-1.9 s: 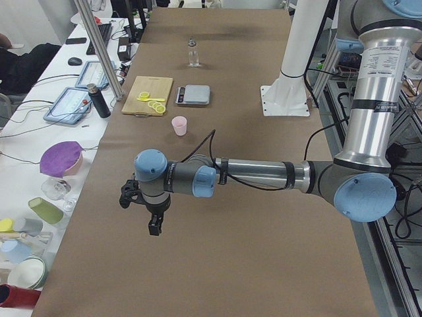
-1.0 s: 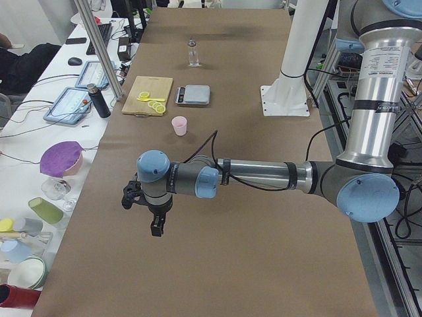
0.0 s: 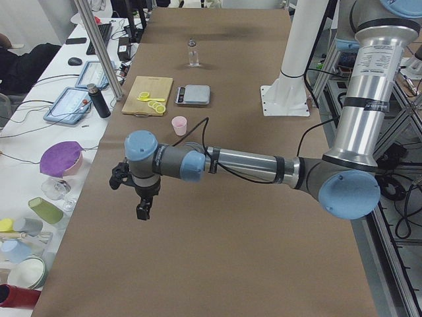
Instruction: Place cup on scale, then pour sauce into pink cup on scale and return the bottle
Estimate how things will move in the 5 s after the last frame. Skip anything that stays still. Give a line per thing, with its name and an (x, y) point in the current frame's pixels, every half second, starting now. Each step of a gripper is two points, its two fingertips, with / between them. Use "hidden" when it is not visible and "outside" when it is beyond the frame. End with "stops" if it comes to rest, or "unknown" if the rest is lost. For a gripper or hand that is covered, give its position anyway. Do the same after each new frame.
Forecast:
pink cup: (179, 125) (179, 125) (179, 125) (179, 125) (179, 125) (180, 120) (181, 106) (182, 92) (185, 86) (190, 85) (192, 86)
robot's left gripper: (147, 217)/(155, 195) (151, 158)/(157, 143) (177, 127)/(178, 114) (180, 130)/(181, 118) (179, 132)/(180, 121) (178, 133)/(178, 126) (178, 125)/(178, 125) (181, 102)/(180, 102) (188, 84)/(188, 84) (193, 87)/(193, 87) (194, 90)/(193, 86)
robot's right gripper: (204, 6)/(204, 2) (204, 6)/(204, 2) (204, 6)/(204, 2) (204, 6)/(204, 2) (204, 6)/(204, 2) (204, 6)/(204, 2) (204, 6)/(204, 2) (204, 6)/(204, 2) (203, 6)/(203, 2) (199, 1)/outside outside

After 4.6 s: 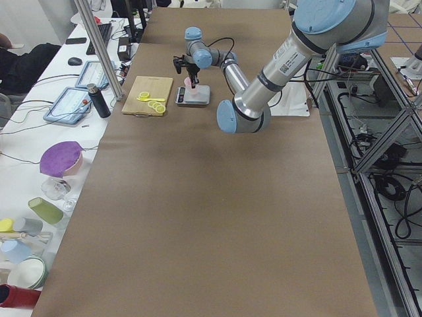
robot's left gripper: (193, 88)/(193, 88) (194, 90)/(192, 84) (186, 96)/(183, 84) (174, 111)/(173, 98) (167, 126)/(168, 113) (166, 129)/(167, 116) stops
robot's right gripper: (198, 0)/outside outside outside (203, 14)/(200, 9) (205, 33)/(203, 27) (203, 46)/(202, 39) (200, 53)/(199, 46) (197, 56)/(196, 48) (196, 59)/(195, 50) (194, 58)/(194, 51) (189, 55)/(188, 49)

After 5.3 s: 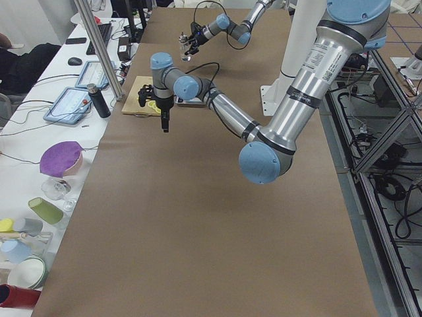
clear glass sauce bottle: (185, 48) (186, 50) (187, 52) (187, 54) (185, 56) (185, 57) (185, 57) (183, 54) (182, 50) (184, 49) (186, 49)
robot's left gripper: (166, 132)/(167, 119) (162, 138)/(164, 124) (160, 144)/(162, 130) (160, 149)/(162, 136) (157, 155)/(160, 141) (155, 158)/(158, 144) (155, 159)/(157, 144) (154, 157)/(157, 143) (153, 153)/(156, 139) (153, 149)/(156, 134) (153, 148)/(156, 134)
robot's right gripper: (186, 53)/(185, 46) (186, 54)/(184, 45) (188, 55)/(185, 45) (186, 56)/(183, 47) (184, 58)/(182, 49) (184, 57)/(183, 49) (184, 56)/(183, 48) (185, 62)/(182, 52) (184, 60)/(181, 50) (185, 51)/(183, 43) (190, 50)/(188, 44)

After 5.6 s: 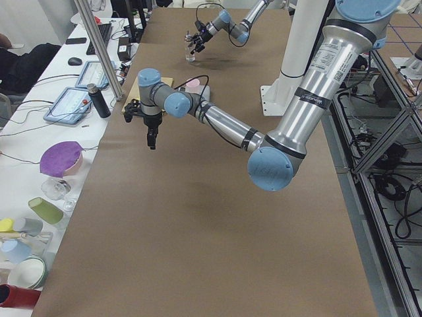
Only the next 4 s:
robot's left gripper: (153, 149)/(156, 134) (153, 150)/(156, 135) (153, 150)/(156, 136) (153, 151)/(156, 136) (153, 152)/(157, 138) (149, 168)/(154, 152) (133, 191)/(140, 172) (138, 224)/(142, 201) (155, 231)/(156, 207)
robot's right gripper: (191, 52)/(189, 47) (192, 53)/(189, 48) (191, 51)/(188, 44) (198, 51)/(195, 45) (206, 46)/(204, 40) (203, 27)/(200, 20) (199, 17)/(199, 12) (203, 10)/(205, 5) (209, 5)/(210, 1)

